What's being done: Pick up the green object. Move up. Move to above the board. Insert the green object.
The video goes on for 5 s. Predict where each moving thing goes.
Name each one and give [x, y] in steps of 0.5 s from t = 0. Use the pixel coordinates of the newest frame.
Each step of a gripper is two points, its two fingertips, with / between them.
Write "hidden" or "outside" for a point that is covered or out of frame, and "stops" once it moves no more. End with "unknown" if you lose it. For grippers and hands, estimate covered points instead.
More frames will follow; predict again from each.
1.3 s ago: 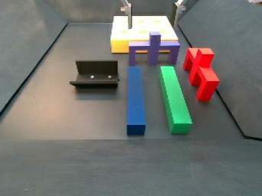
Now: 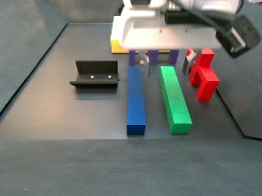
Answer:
long green block: [175, 98] [175, 98] [176, 97] [176, 96] [175, 96] [177, 92] [187, 60] [196, 29] hidden hidden hidden
gripper: [148, 74]/[183, 74] [159, 92]/[193, 92] [159, 97]/[191, 97] [166, 95]/[181, 95] [166, 94]/[181, 94] [165, 96]/[180, 96] [168, 82]/[184, 82] [178, 39]/[198, 39] outside outside outside

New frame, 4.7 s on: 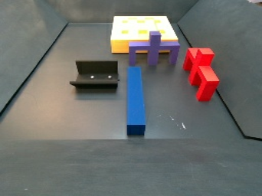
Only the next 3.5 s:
long green block: hidden hidden hidden hidden [154, 3] [154, 12] [153, 19] [152, 23]
gripper: outside outside outside outside outside [148, 12]/[158, 12] [147, 21]/[156, 21] [145, 23]/[155, 23]

